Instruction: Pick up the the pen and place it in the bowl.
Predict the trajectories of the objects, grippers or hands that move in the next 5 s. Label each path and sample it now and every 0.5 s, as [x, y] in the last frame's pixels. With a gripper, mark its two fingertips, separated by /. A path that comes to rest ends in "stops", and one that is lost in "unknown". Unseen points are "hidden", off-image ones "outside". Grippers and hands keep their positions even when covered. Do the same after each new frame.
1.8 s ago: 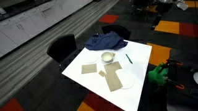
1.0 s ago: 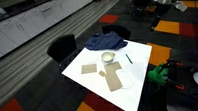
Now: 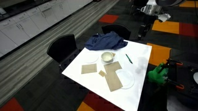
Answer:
gripper: [143, 36]/[139, 39] [137, 42]/[132, 44] [131, 46]/[124, 48] [128, 48]/[121, 49] [129, 49]/[121, 50] [127, 50]/[120, 51] [128, 52]/[120, 53] [130, 54]/[122, 55] [132, 55]/[124, 56] [133, 56]/[126, 57] [132, 57]/[127, 58]

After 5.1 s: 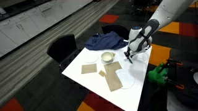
green pen: [129, 59] [130, 57] [126, 51] [120, 45] [114, 42] [110, 42] [108, 46] [107, 50] [107, 52] [106, 54] [105, 55]
gripper: [131, 57]/[128, 58] [130, 56]/[129, 56] [125, 50]/[124, 50] [120, 43]/[119, 44] [114, 41]/[113, 41] [110, 41]/[109, 42] [108, 44]/[107, 44] [106, 47]/[106, 48] [106, 50]/[105, 51] [107, 50]/[103, 53] [108, 49]/[102, 54]

